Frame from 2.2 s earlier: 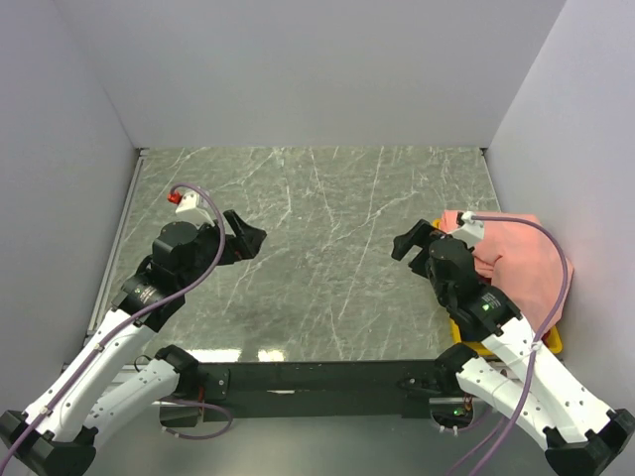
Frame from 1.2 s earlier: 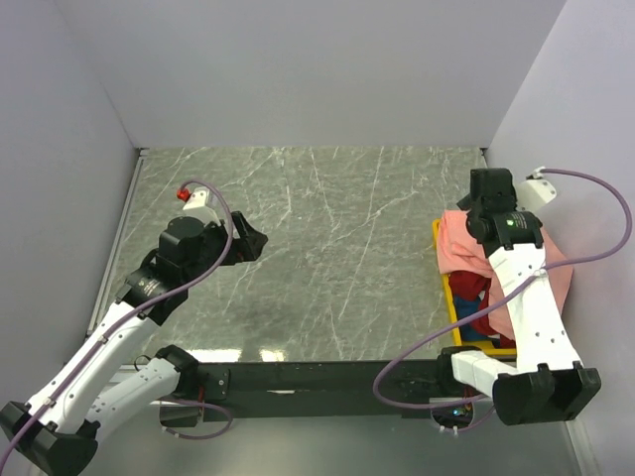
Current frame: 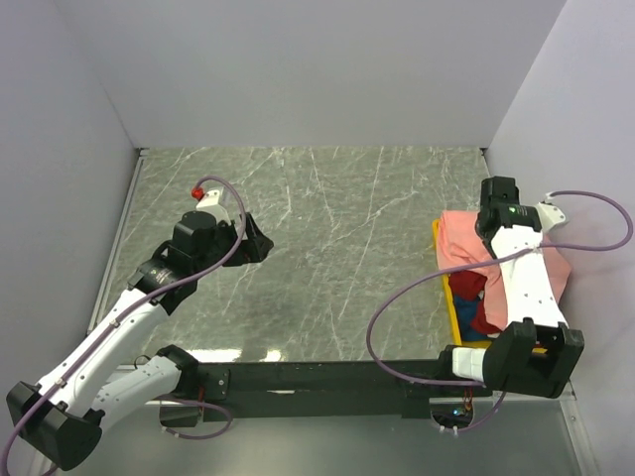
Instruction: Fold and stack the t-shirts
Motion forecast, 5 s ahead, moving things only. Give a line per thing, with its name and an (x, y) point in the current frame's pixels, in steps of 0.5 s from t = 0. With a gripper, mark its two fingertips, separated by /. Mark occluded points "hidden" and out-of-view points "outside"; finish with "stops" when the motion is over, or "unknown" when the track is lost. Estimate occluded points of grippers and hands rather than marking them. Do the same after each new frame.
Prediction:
pink t-shirt: (508, 266) (497, 248) (453, 216) (313, 177) (342, 220) (342, 228) (342, 228) (341, 229) (335, 233) (330, 235) (322, 238)
robot's left gripper: (243, 245)/(272, 243) (243, 240)/(272, 237) (234, 225)/(264, 219) (206, 207)/(236, 195) (231, 229)/(252, 219) (248, 257)/(260, 249) (258, 256)/(269, 249) (267, 248)/(267, 248) (254, 260)/(254, 260) (247, 261)/(247, 261) (235, 253)/(235, 253)
robot's right gripper: (506, 256)/(506, 256) (522, 212)/(522, 212) (424, 139)/(424, 139) (364, 113)/(364, 113) (378, 165)/(396, 175) (363, 249)/(383, 254) (353, 253)/(372, 257) (339, 252)/(358, 254) (315, 263)/(335, 262) (324, 269)/(329, 269) (346, 252)/(346, 252)

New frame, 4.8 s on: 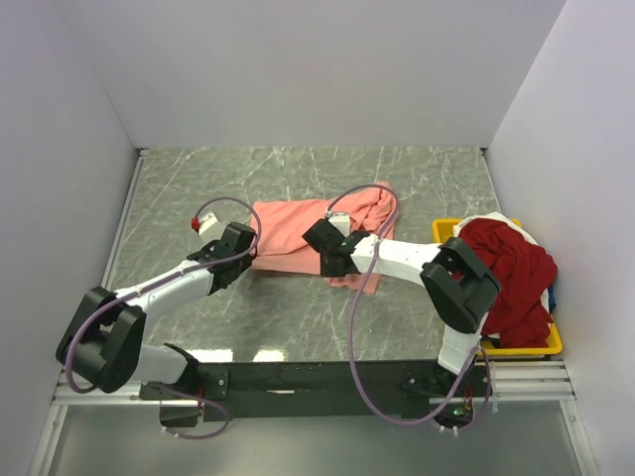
pink t-shirt: (327, 236) (315, 241) (322, 230) (323, 209) (300, 139) (310, 130) (310, 209) (298, 236) (293, 246) stops
robot's left gripper: (243, 257)/(243, 257) (220, 230)/(220, 230) (166, 163)/(166, 163) (143, 113)/(143, 113) (130, 22)/(130, 22) (141, 107)/(141, 107) (181, 264)/(181, 264) (170, 269)/(170, 269) (171, 280)/(171, 280) (163, 278)/(163, 278) (163, 281)/(164, 279)
robot's right gripper: (332, 271)/(332, 271) (398, 211)/(398, 211) (470, 160)/(470, 160) (486, 98)/(486, 98) (434, 29)/(434, 29) (459, 109)/(459, 109) (407, 279)/(407, 279) (407, 291)/(407, 291) (391, 249)/(391, 249) (382, 230)/(382, 230) (377, 220)/(377, 220)

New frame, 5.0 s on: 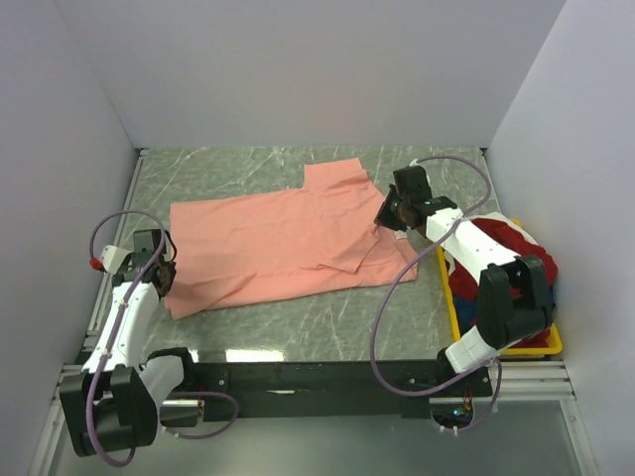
robot's left gripper: (163, 280)/(164, 278) (160, 273)/(166, 261) (161, 283)/(166, 271) (177, 293)/(180, 284) (175, 297)/(179, 287) (176, 292)/(177, 290) (168, 273)/(168, 273) (164, 267)/(164, 267) (170, 265)/(170, 265) stops
robot's right gripper: (376, 221)/(376, 221) (373, 219)/(374, 219) (370, 234)/(372, 235) (355, 235)/(357, 236) (352, 234)/(354, 235) (351, 236)/(353, 238) (357, 237)/(359, 238) (359, 236)/(362, 237) (365, 234)/(375, 238) (364, 221)/(374, 224) (368, 223)/(368, 223)

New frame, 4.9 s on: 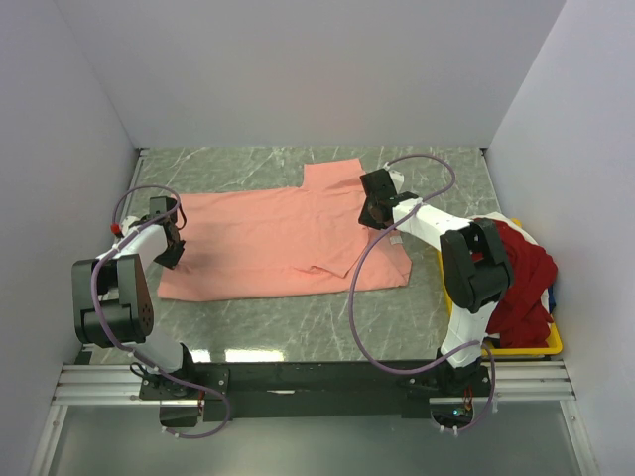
robot's left gripper: (173, 263)/(173, 263) (174, 263)/(174, 263) (172, 257)/(172, 257) (171, 256)/(171, 256) (171, 255)/(171, 255) (168, 258)/(175, 246) (178, 259)/(189, 239) (185, 263)/(196, 244) stops
robot's right gripper: (368, 222)/(368, 222) (374, 216)/(374, 216) (386, 211)/(386, 211) (395, 210)/(395, 210) (394, 217)/(394, 217) (382, 205)/(396, 213) (356, 239)/(371, 245) (345, 243)/(359, 249) (339, 248)/(353, 254) (329, 238)/(343, 244) (308, 219)/(321, 225)

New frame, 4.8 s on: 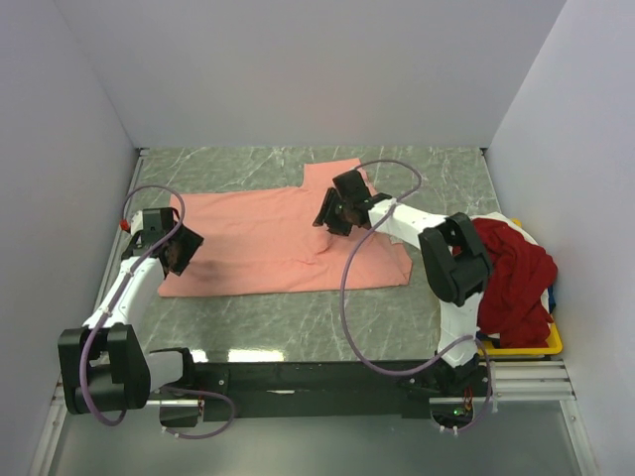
pink t-shirt: (287, 236) (287, 236) (287, 236) (287, 236) (290, 247) (292, 254) stops
robot's left gripper: (188, 261)/(200, 243) (187, 260)/(200, 241) (186, 264)/(193, 249) (191, 270)/(197, 255) (189, 284)/(195, 268) (164, 208)/(172, 194) (172, 202)/(179, 194) (178, 210)/(185, 203) (180, 209)/(183, 205) stops
robot's right gripper: (314, 225)/(328, 231) (308, 205)/(321, 211) (357, 244)/(370, 252) (367, 252)/(380, 262) (380, 279)/(392, 290) (367, 186)/(381, 194) (362, 165)/(374, 171) (358, 170)/(370, 176) (355, 171)/(365, 178) (352, 176)/(359, 180) (358, 180)/(358, 180)

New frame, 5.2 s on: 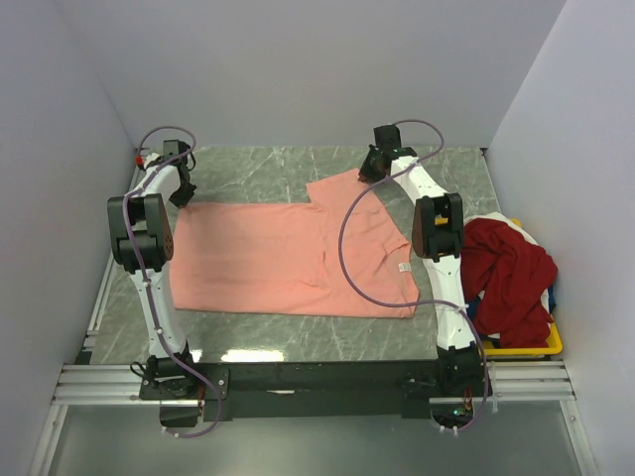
pink t-shirt: (292, 254) (296, 247) (296, 236) (296, 237) (295, 245) (295, 250) stops
robot's left gripper: (184, 205)/(184, 205) (186, 198)/(186, 198) (187, 180)/(187, 180) (189, 189)/(189, 189) (181, 201)/(181, 201) (179, 209)/(179, 209) (179, 213)/(179, 213) (179, 216)/(179, 216) (178, 227)/(179, 226) (171, 222)/(178, 211) (195, 226)/(197, 222)
robot's right gripper: (361, 179)/(361, 179) (371, 164)/(371, 164) (375, 155)/(375, 155) (384, 159)/(384, 159) (381, 198)/(381, 198) (392, 220)/(392, 220) (394, 235)/(394, 235) (394, 244)/(394, 244) (393, 258)/(393, 258) (383, 254)/(394, 259) (358, 228)/(369, 231)

